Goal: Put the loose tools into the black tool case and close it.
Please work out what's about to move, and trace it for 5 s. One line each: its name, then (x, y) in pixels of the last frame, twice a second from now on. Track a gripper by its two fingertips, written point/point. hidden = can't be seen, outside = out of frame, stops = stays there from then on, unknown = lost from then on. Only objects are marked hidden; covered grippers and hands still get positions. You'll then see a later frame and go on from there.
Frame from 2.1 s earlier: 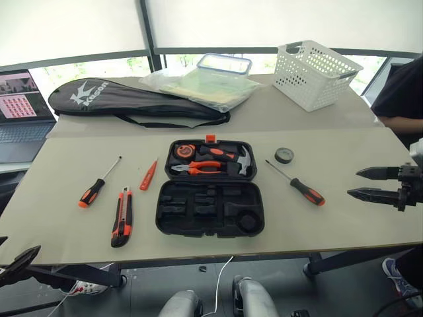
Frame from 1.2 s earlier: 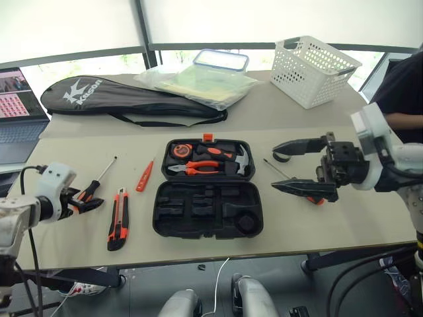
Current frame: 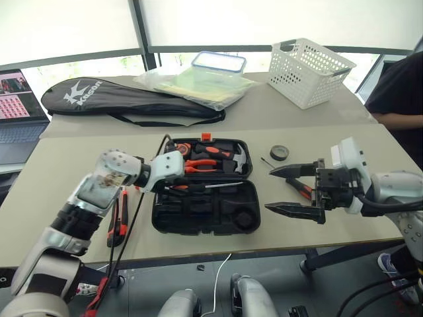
black and orange Phillips screwdriver: (299, 186) (299, 186) (299, 186) (299, 186) (299, 186) (299, 186) (299, 186) (297, 185) (295, 184) (275, 179) (237, 180)
left gripper: (189, 188)/(187, 193) (194, 187)/(192, 192) (195, 186)/(194, 191) (197, 187)/(195, 191) (199, 188)/(197, 192) (202, 187)/(199, 191) (202, 184)/(200, 193) (194, 183)/(192, 202) (186, 182)/(184, 210) (177, 188)/(174, 222) (168, 197)/(162, 231)
right gripper: (269, 173)/(264, 205) (270, 172)/(264, 205) (271, 172)/(264, 205) (271, 173)/(264, 206) (277, 176)/(268, 207) (283, 176)/(273, 205) (284, 177)/(275, 202) (293, 180)/(284, 198) (302, 184)/(293, 194) (287, 181)/(282, 189) (250, 180)/(249, 189)

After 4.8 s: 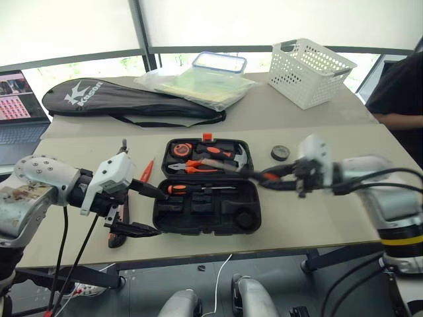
black and orange Phillips screwdriver: (247, 172) (222, 191) (221, 192) (220, 194) stops
orange voltage tester pen: (147, 176) (147, 176) (147, 176) (147, 176) (147, 176) (147, 176) (147, 176) (147, 176) (144, 176) (146, 162) (167, 184)
left gripper: (168, 197)/(161, 232) (169, 195)/(163, 230) (169, 193)/(164, 227) (169, 191)/(166, 225) (170, 190)/(167, 223) (153, 185)/(161, 215) (95, 194)/(117, 212) (111, 181)/(130, 189) (140, 172)/(150, 174) (149, 156)/(155, 161) (172, 179)/(171, 186)
right gripper: (259, 174)/(258, 183) (235, 188)/(236, 197) (228, 189)/(228, 198) (220, 190)/(221, 198) (212, 192)/(213, 199) (203, 184)/(213, 198) (220, 170)/(224, 198) (229, 163)/(226, 196) (234, 160)/(226, 192) (248, 171)/(240, 203) (255, 181)/(248, 213)

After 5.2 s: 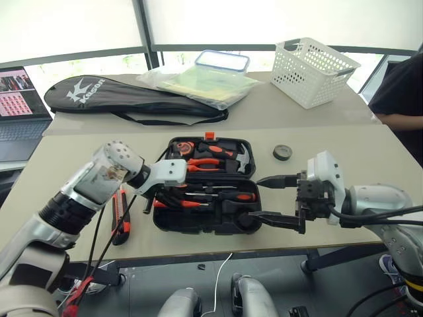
orange voltage tester pen: (179, 204) (186, 200) stops
orange and black utility knife: (121, 218) (121, 218) (121, 218) (121, 218) (121, 218) (121, 218) (121, 218) (121, 218) (121, 218) (119, 218) (108, 217)
left gripper: (183, 202)/(180, 209) (190, 197)/(187, 203) (188, 195)/(179, 213) (186, 182)/(188, 191) (189, 196)/(188, 200) (186, 199)/(185, 203) (188, 195)/(186, 199) (157, 202)/(162, 207) (64, 225)/(94, 231) (95, 207)/(120, 209) (106, 209)/(121, 214)
right gripper: (256, 182)/(248, 214) (254, 182)/(246, 212) (254, 181)/(245, 211) (254, 181)/(245, 211) (252, 184)/(243, 213) (250, 184)/(242, 213) (250, 183)/(241, 212) (246, 181)/(238, 210) (231, 180)/(228, 211) (228, 182)/(226, 213) (226, 186)/(223, 218)

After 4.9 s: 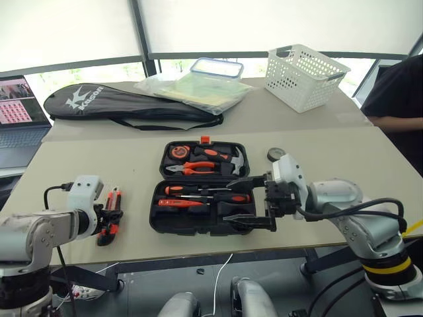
orange and black utility knife: (110, 217) (137, 216) (173, 215) (194, 215) (192, 219) (196, 217) (195, 218) (196, 217) (197, 217) (199, 217) (196, 219)
left gripper: (108, 211)/(123, 213) (135, 209)/(145, 216) (173, 210)/(174, 218) (195, 211)/(192, 221) (193, 213)/(190, 228) (193, 203)/(189, 230) (178, 202)/(174, 217) (179, 206)/(176, 212) (190, 199)/(187, 204) (205, 209)/(202, 214) (188, 173)/(189, 188)
right gripper: (226, 186)/(223, 219) (232, 192)/(229, 226) (239, 200)/(236, 235) (243, 203)/(240, 240) (243, 199)/(239, 236) (243, 199)/(239, 235) (244, 200)/(239, 236) (243, 199)/(239, 235) (243, 200)/(238, 236) (243, 204)/(239, 240) (279, 186)/(270, 215)

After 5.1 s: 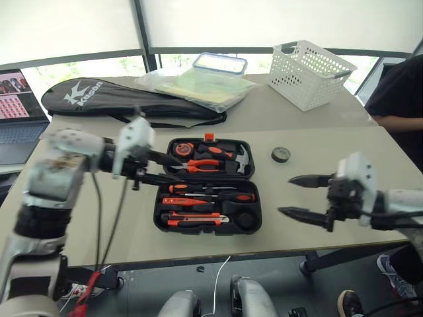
black and orange flathead screwdriver: (197, 189) (197, 189) (197, 189) (197, 189) (197, 189) (197, 189) (197, 189) (197, 189) (198, 198) (197, 205) (197, 204)
black and orange Phillips screwdriver: (220, 196) (220, 196) (220, 196) (220, 196) (220, 196) (220, 196) (220, 196) (220, 196) (224, 204) (225, 211) (224, 210)
orange voltage tester pen: (185, 201) (185, 201) (185, 201) (185, 201) (185, 201) (185, 201) (185, 201) (185, 201) (187, 213) (187, 222) (187, 221)
orange and black utility knife: (195, 220) (194, 220) (193, 220) (193, 220) (193, 220) (193, 220) (193, 220) (193, 220) (198, 231) (199, 241) (198, 240)
black tape roll: (282, 154) (280, 154) (277, 153) (269, 168) (255, 192) (244, 214) (243, 218) (243, 219) (250, 226) (253, 233) (252, 233)
black tool case: (208, 189) (208, 189) (208, 189) (208, 189) (208, 189) (208, 189) (208, 189) (206, 188) (208, 196) (209, 203) (208, 203)
left gripper: (183, 164)/(185, 181) (175, 160)/(179, 189) (178, 159)/(183, 192) (181, 165)/(184, 200) (184, 177)/(182, 213) (187, 185)/(182, 224) (163, 179)/(165, 205) (150, 189)/(152, 198) (155, 210)/(155, 216) (139, 209)/(141, 216) (141, 195)/(143, 201)
right gripper: (288, 181)/(278, 209) (291, 166)/(281, 187) (275, 155)/(266, 170) (266, 169)/(258, 182) (253, 194)/(248, 205) (242, 213)/(243, 226) (254, 195)/(255, 209) (259, 190)/(258, 196) (262, 203)/(263, 207) (276, 202)/(275, 208) (271, 189)/(270, 195)

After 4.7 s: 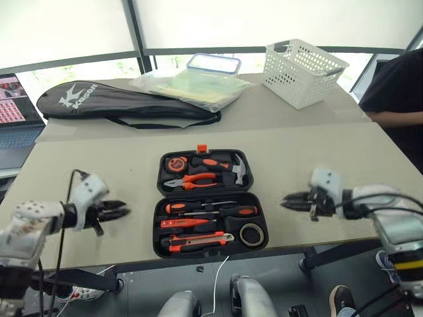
black and orange flathead screwdriver: (196, 205) (197, 204) (198, 202) (196, 197) (194, 192) (192, 187) (194, 186) (195, 186) (196, 184) (196, 179) (196, 172)
black and orange Phillips screwdriver: (224, 211) (224, 209) (225, 207) (223, 202) (221, 197) (219, 192) (221, 192) (221, 192) (222, 190) (222, 184) (220, 177)
orange voltage tester pen: (186, 223) (187, 220) (188, 218) (186, 212) (184, 206) (182, 201) (184, 200) (185, 200) (187, 198) (187, 192) (186, 184)
orange and black utility knife: (198, 242) (198, 239) (199, 237) (197, 230) (195, 224) (192, 217) (195, 217) (196, 217) (198, 214) (197, 208) (195, 199)
black tape roll: (252, 234) (252, 232) (252, 229) (249, 222) (245, 217) (242, 211) (245, 212) (246, 211) (247, 209) (245, 203) (243, 195)
black tool case: (208, 204) (209, 202) (209, 201) (207, 191) (204, 183) (202, 174) (205, 182) (206, 184) (207, 182) (208, 178) (208, 173)
left gripper: (127, 203)/(131, 211) (150, 189)/(152, 195) (173, 175)/(172, 179) (163, 171)/(165, 176) (152, 166)/(158, 172) (141, 161)/(151, 168) (150, 160)/(158, 168) (169, 160)/(169, 165) (167, 159)/(167, 164) (163, 157)/(164, 162) (156, 157)/(160, 159)
right gripper: (282, 197)/(280, 204) (264, 184)/(263, 189) (246, 170)/(246, 173) (254, 170)/(251, 176) (264, 173)/(257, 181) (273, 176)/(262, 187) (261, 166)/(255, 174) (245, 157)/(246, 160) (245, 154)/(246, 158) (250, 154)/(249, 158) (258, 155)/(254, 158)

